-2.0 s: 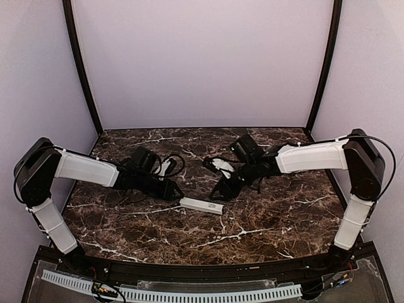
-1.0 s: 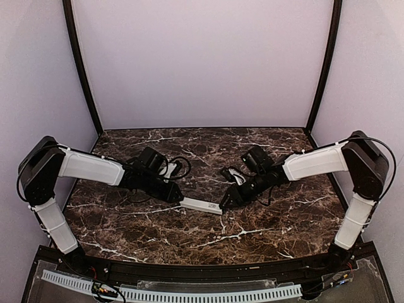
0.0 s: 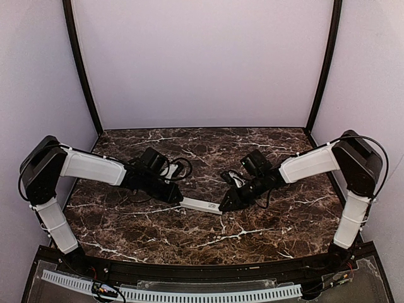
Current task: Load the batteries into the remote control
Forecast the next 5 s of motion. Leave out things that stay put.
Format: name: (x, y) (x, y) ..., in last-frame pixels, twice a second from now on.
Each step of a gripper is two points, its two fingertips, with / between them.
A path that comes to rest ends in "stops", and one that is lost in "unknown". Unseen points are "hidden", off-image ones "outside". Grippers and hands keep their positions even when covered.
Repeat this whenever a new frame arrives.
left gripper: (181, 201)/(184, 198) (181, 201)/(184, 198) (182, 200)/(184, 198) (182, 200)/(185, 197) (183, 200)/(185, 197) (184, 200)/(187, 198) (184, 203)/(187, 200) (179, 204)/(182, 200) (180, 209)/(185, 203) (184, 211)/(190, 202) (185, 211)/(192, 202)

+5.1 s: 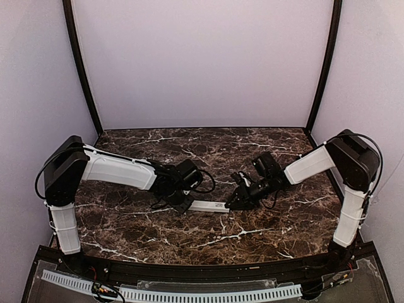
white remote control: (208, 206) (208, 206) (207, 206) (207, 206) (208, 206) (208, 206) (208, 206) (208, 206) (209, 206) (218, 184) (227, 162)
left gripper: (185, 211)/(192, 201) (185, 211)/(192, 201) (181, 212)/(188, 202) (183, 213)/(190, 202) (180, 213)/(187, 204) (190, 212)/(194, 206) (203, 209)/(207, 204) (203, 212)/(205, 203) (202, 212)/(203, 203) (212, 191)/(210, 183) (223, 172)/(218, 164)
right gripper: (228, 209)/(225, 206) (228, 209)/(225, 206) (228, 210)/(224, 206) (228, 210)/(225, 207) (230, 206)/(227, 202) (241, 184)/(237, 181) (250, 166)/(248, 163) (254, 167)/(264, 156) (254, 167)/(264, 156) (254, 165)/(261, 153) (254, 163)/(256, 149)

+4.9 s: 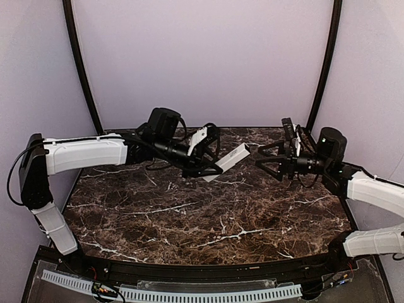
white remote control: (227, 162) (229, 161) (230, 159) (229, 161) (229, 160) (229, 161) (223, 170) (223, 171) (224, 186) (221, 201) (216, 202)
left gripper: (222, 172)/(217, 164) (225, 171)/(221, 162) (226, 170)/(222, 162) (227, 171)/(224, 160) (219, 180)/(216, 167) (209, 189)/(205, 178) (212, 198)/(209, 187) (209, 192)/(206, 183) (188, 164)/(186, 161) (179, 158)/(180, 155) (174, 157)/(176, 154)
right gripper: (255, 163)/(258, 150) (245, 161)/(249, 145) (240, 156)/(246, 142) (236, 153)/(245, 143) (235, 152)/(244, 142) (233, 152)/(242, 142) (226, 161)/(235, 149) (224, 163)/(232, 151) (219, 178)/(226, 169) (211, 193)/(218, 187) (204, 194)/(212, 189)

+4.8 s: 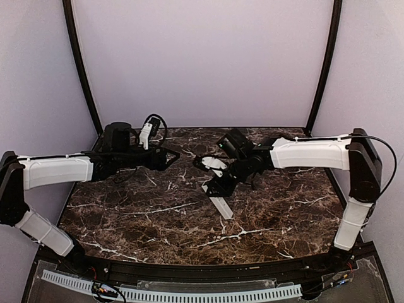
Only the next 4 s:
white remote control: (218, 201) (213, 202) (221, 206) (226, 208) (226, 209) (226, 209) (220, 214) (211, 220) (204, 221)
left gripper: (178, 157)/(180, 155) (165, 155)/(167, 151) (159, 154)/(161, 150) (158, 154)/(160, 150) (159, 155)/(161, 151) (162, 156)/(164, 152) (165, 157)/(167, 153) (168, 156)/(169, 152) (171, 155)/(170, 151)
right gripper: (206, 194)/(214, 188) (200, 195)/(208, 190) (206, 202)/(213, 196) (207, 209)/(214, 200) (223, 193)/(225, 186) (240, 199)/(237, 191) (232, 213)/(227, 206) (225, 212)/(218, 206) (230, 196)/(218, 192)

